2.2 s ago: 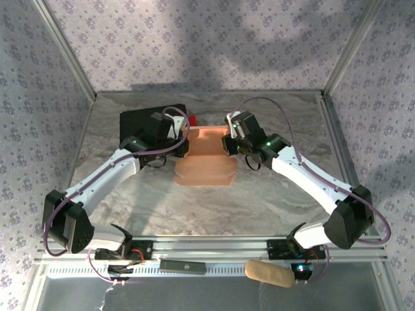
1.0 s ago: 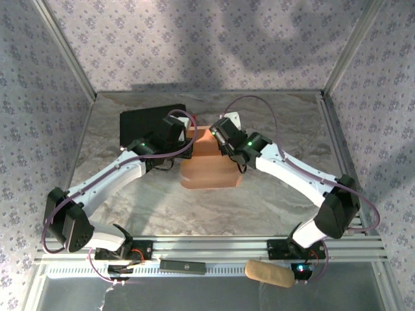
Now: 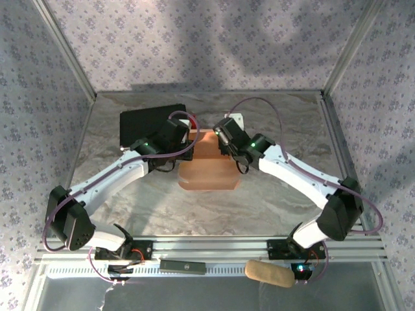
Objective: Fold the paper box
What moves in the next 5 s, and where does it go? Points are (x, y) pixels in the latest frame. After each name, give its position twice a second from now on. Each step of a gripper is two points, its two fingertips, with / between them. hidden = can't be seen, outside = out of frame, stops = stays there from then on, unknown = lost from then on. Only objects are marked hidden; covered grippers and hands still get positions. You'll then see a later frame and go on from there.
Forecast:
robot's left gripper: (189, 148)/(189, 148) (190, 148)/(190, 148) (192, 151)/(192, 151) (194, 152)/(195, 153) (194, 153)/(197, 154) (194, 155)/(195, 155) (188, 153)/(200, 155) (184, 144)/(194, 145) (190, 143)/(193, 144) (194, 141)/(194, 141) (192, 140)/(195, 140)
robot's right gripper: (226, 141)/(233, 140) (230, 144)/(230, 144) (232, 148)/(233, 148) stops

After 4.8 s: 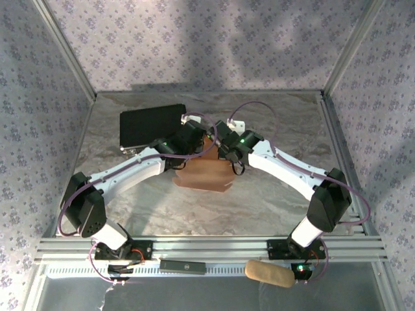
orange paper box: (206, 162) (206, 162) (208, 161) (211, 160) (214, 160) (218, 159) (214, 161) (211, 165) (211, 171) (204, 171) (204, 169)
robot's left gripper: (192, 140)/(195, 140) (193, 140)/(194, 140) (186, 136)/(197, 138) (191, 147)/(199, 147) (191, 176)/(203, 170) (198, 179)/(204, 173) (198, 171)/(198, 171) (195, 153)/(195, 153) (207, 153)/(207, 153) (207, 148)/(208, 151) (201, 136)/(208, 147)
robot's right gripper: (232, 149)/(233, 149) (232, 150)/(233, 150) (234, 151)/(235, 151) (238, 152)/(239, 152) (244, 157)/(244, 157) (244, 159)/(245, 159) (238, 157)/(247, 162) (241, 149)/(254, 154) (243, 145)/(252, 145) (244, 155)/(252, 154) (238, 153)/(247, 153)

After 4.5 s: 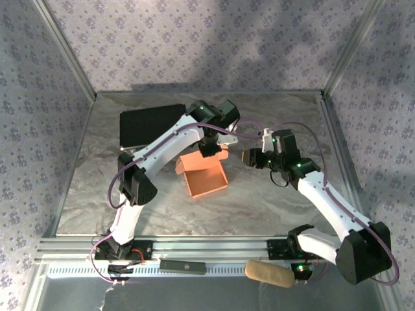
orange paper box: (204, 171) (204, 169) (204, 168) (204, 167) (204, 168) (203, 167) (202, 165) (203, 165) (202, 164) (202, 163) (203, 159)
robot's left gripper: (207, 148)/(208, 151) (200, 135)/(207, 147) (167, 165)/(180, 171) (175, 161)/(185, 165) (176, 164)/(182, 166) (178, 165)/(180, 165) (176, 161)/(180, 162) (172, 161)/(179, 163) (172, 158)/(178, 160) (180, 157)/(180, 157) (184, 152)/(184, 152)
robot's right gripper: (244, 155)/(252, 155) (238, 153)/(247, 152) (221, 151)/(230, 146) (220, 148)/(227, 143) (218, 150)/(223, 147) (217, 151)/(218, 150) (220, 153)/(220, 153) (220, 152)/(220, 152) (220, 152)/(221, 152) (221, 152)/(221, 152) (221, 148)/(221, 148)

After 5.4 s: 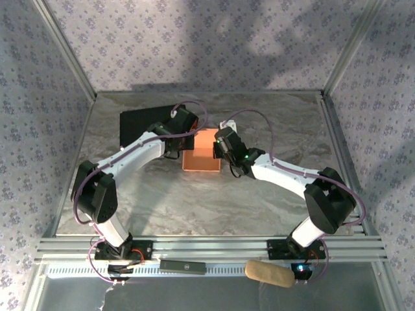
orange paper box: (202, 150) (203, 161) (204, 167) (205, 171) (207, 174) (209, 173) stops
robot's left gripper: (184, 142)/(185, 142) (185, 153)/(185, 153) (186, 160)/(186, 160) (185, 166)/(185, 166) (188, 170)/(188, 170) (190, 172)/(190, 172) (191, 174)/(192, 174) (193, 176)/(193, 176) (191, 177)/(197, 178) (182, 185)/(197, 185) (178, 179)/(190, 175)
robot's right gripper: (220, 142)/(220, 142) (220, 151)/(220, 151) (220, 158)/(220, 157) (221, 164)/(222, 164) (217, 170)/(226, 168) (214, 185)/(226, 182) (230, 183)/(238, 188) (222, 172)/(227, 180) (220, 169)/(222, 173) (222, 172)/(222, 173) (224, 178)/(224, 179)

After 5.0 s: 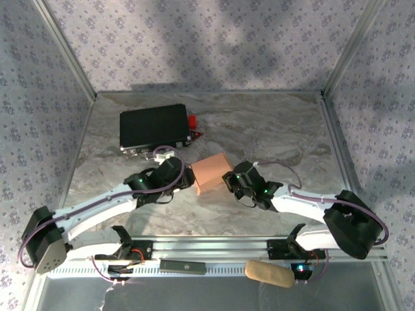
robot's left gripper: (178, 179)/(190, 175) (184, 181)/(195, 179) (189, 179)/(197, 177) (193, 178)/(198, 176) (193, 176)/(195, 175) (188, 177)/(189, 176) (187, 177)/(188, 176) (181, 178)/(191, 179) (190, 174)/(199, 188) (197, 171)/(205, 187) (205, 173)/(210, 183)
robot's right gripper: (224, 178)/(224, 179) (225, 180)/(230, 187) (244, 160)/(253, 169) (230, 163)/(239, 170) (225, 165)/(234, 172) (222, 169)/(230, 175) (214, 170)/(221, 175) (218, 165)/(222, 171) (227, 163)/(231, 171) (229, 168)/(233, 176) (230, 168)/(234, 177)

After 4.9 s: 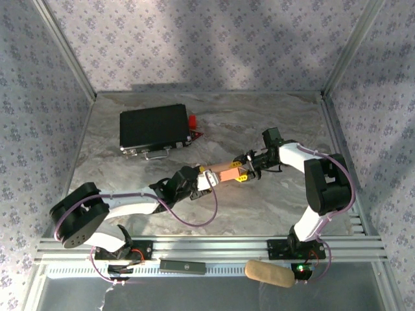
orange paper box: (220, 172) (220, 174) (217, 177) (216, 179) (215, 178) (214, 178) (213, 178) (212, 178) (210, 177) stops
robot's left gripper: (204, 171)/(210, 183) (205, 176)/(209, 185) (201, 180)/(204, 188) (200, 180)/(203, 188) (199, 180)/(202, 188) (199, 180)/(202, 188) (198, 178)/(202, 188) (195, 175)/(202, 187) (183, 164)/(193, 171) (182, 173)/(189, 176) (183, 169)/(190, 172)
robot's right gripper: (230, 168)/(234, 177) (233, 164)/(240, 177) (253, 154)/(260, 158) (238, 169)/(246, 167) (234, 166)/(240, 164) (234, 166)/(238, 164) (233, 167)/(234, 167) stops

